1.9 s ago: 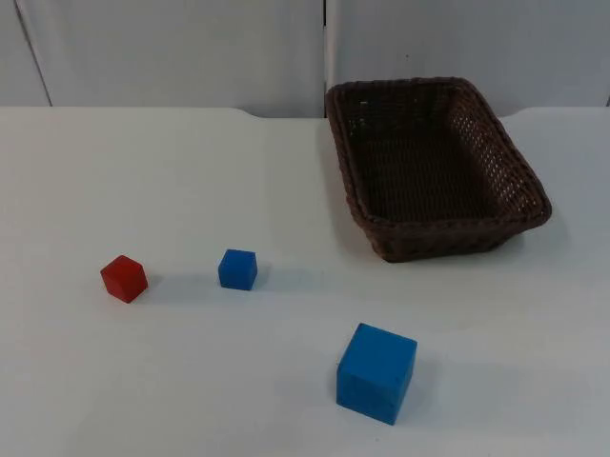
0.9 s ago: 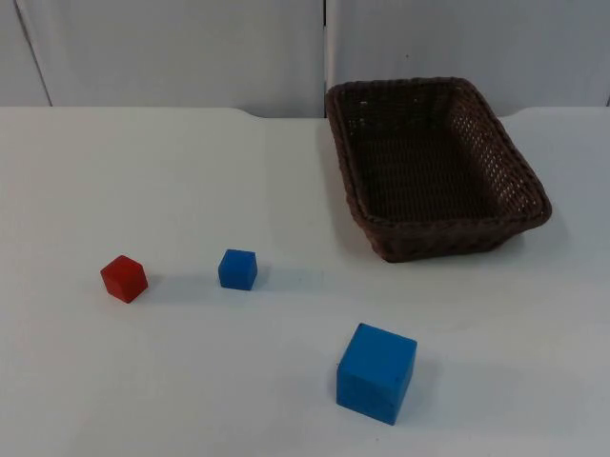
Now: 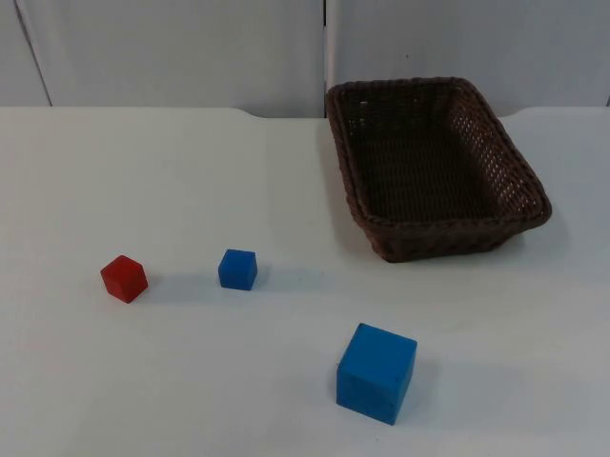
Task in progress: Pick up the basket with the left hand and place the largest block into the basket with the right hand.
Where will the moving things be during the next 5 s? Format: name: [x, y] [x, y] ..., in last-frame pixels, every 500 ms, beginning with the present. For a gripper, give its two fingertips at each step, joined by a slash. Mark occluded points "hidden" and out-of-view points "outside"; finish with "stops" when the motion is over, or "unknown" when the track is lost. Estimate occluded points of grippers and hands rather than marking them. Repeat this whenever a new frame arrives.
robot's left gripper: outside outside outside outside outside outside outside/[59, 12] [22, 34]/outside [181, 21]/outside [256, 68]/[335, 51] [278, 108]/[352, 91]

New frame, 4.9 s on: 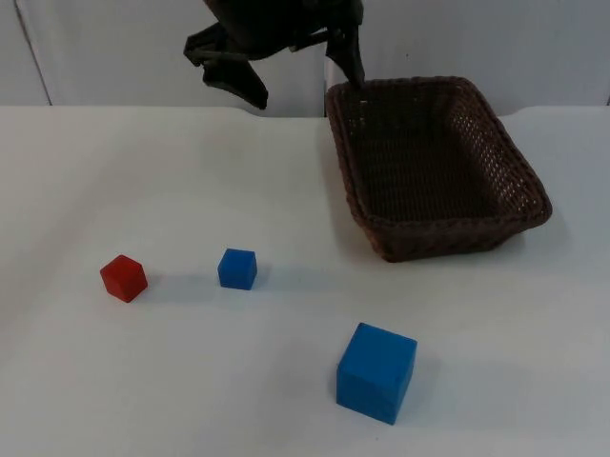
dark brown wicker basket: [432, 168] [432, 168] [432, 168] [427, 169] [415, 160] [408, 112] [385, 64] [371, 74] [297, 112] [223, 150] [163, 210]
robot's left gripper: [276, 101]/[351, 84] [298, 125]/[370, 111] [303, 154]/[371, 146] [300, 168]/[356, 164] [333, 164]/[344, 162] [332, 60]/[343, 57] [298, 13]/[311, 11] [290, 19]/[304, 18] outside [237, 24]/[252, 22] [27, 182]/[43, 176]

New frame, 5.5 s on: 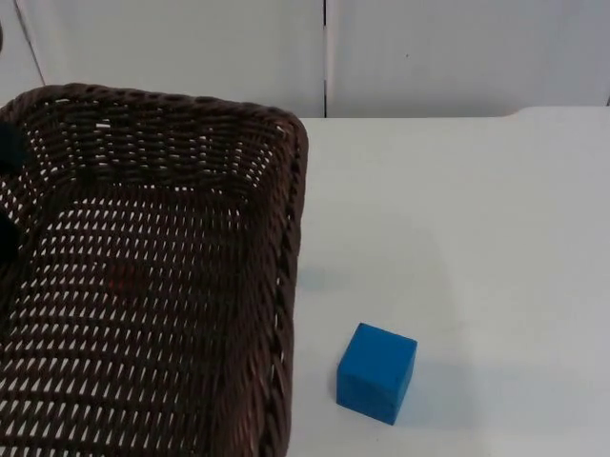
robot's right gripper: outside outside outside outside outside outside [534, 341]/[579, 265] [415, 417]/[451, 322] [390, 429]/[425, 341] [348, 418]/[384, 337] [360, 416]/[380, 373]

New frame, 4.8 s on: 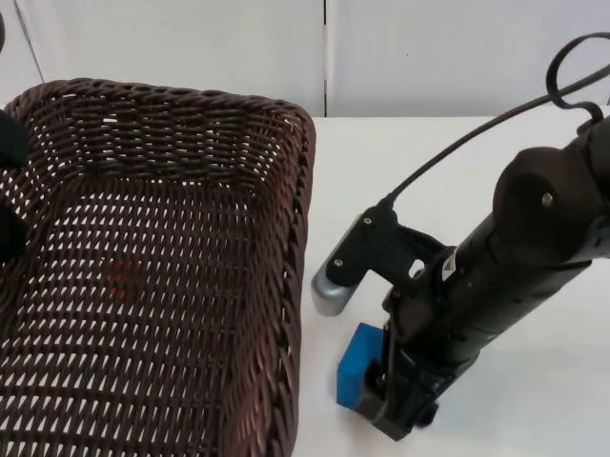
large blue cube: [376, 373] [388, 379] [426, 337] [482, 232] [439, 159] [359, 97] [280, 35] [217, 86] [159, 178] [155, 197] [155, 196]
robot's right gripper: [356, 425]/[383, 362] [369, 431]/[388, 386] [398, 399]/[416, 350] [458, 280]/[477, 226] [520, 230]/[540, 173] [501, 200]/[525, 147] [311, 55]/[354, 20] [97, 142]/[146, 104] [115, 231]/[158, 191] [105, 188]/[162, 134] [214, 16]/outside

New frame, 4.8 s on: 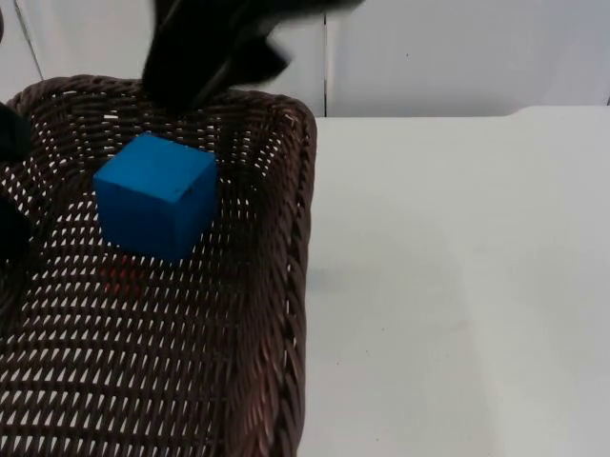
dark brown wicker basket: [134, 291] [131, 288] [158, 266] [240, 269] [361, 301] [393, 329] [398, 341] stops
large blue cube: [155, 196] [155, 195] [189, 168] [273, 175] [378, 224] [395, 268] [399, 284] [402, 289] stops
robot's left gripper: outside/[12, 232] outside/[11, 228] outside/[14, 190] [152, 218]/[166, 212] [274, 258]/[287, 255] [302, 296]/[314, 292] [293, 320]/[318, 312] [275, 295]/[342, 279] [278, 218]/[348, 208] [269, 156]/[343, 156] [232, 116]/[312, 121]
robot's right gripper: [166, 70]/[226, 16] [343, 77]/[396, 14] outside outside outside outside [529, 9]/outside [529, 10]/outside [529, 10]/outside outside outside

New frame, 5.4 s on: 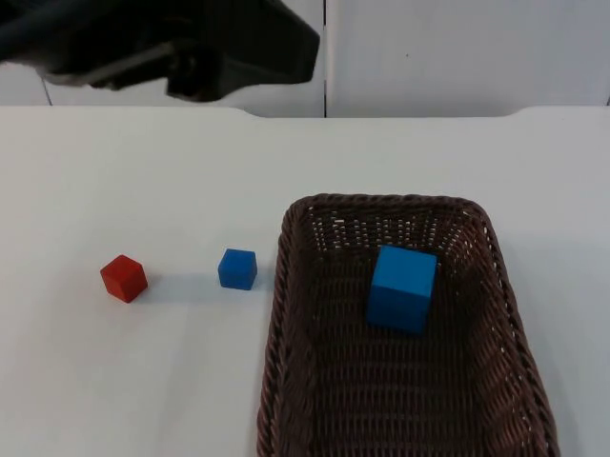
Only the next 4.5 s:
robot's left gripper: [205, 36]/[292, 44] outside/[182, 11] outside outside outside outside outside outside stops

